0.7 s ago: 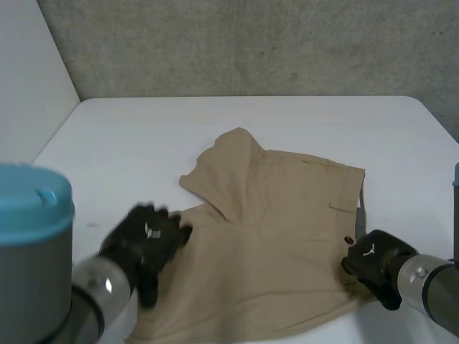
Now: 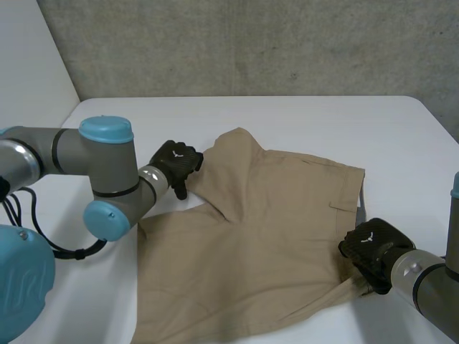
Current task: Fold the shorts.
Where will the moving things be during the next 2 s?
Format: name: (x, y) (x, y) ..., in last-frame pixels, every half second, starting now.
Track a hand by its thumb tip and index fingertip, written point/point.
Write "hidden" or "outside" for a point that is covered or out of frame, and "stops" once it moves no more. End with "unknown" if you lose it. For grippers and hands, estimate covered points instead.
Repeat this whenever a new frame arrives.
khaki shorts: (252, 243) (251, 243) (250, 242) (246, 242) (243, 236)
left black-gloved robot hand: (182, 198)/(199, 163) (181, 193)/(196, 165) (179, 191)/(194, 167) (170, 206)/(188, 172) (148, 228)/(166, 180)
right black-gloved robot hand: (359, 272)/(342, 252) (359, 273)/(342, 252) (357, 273)/(341, 252) (358, 271)/(341, 247) (365, 264)/(344, 229)

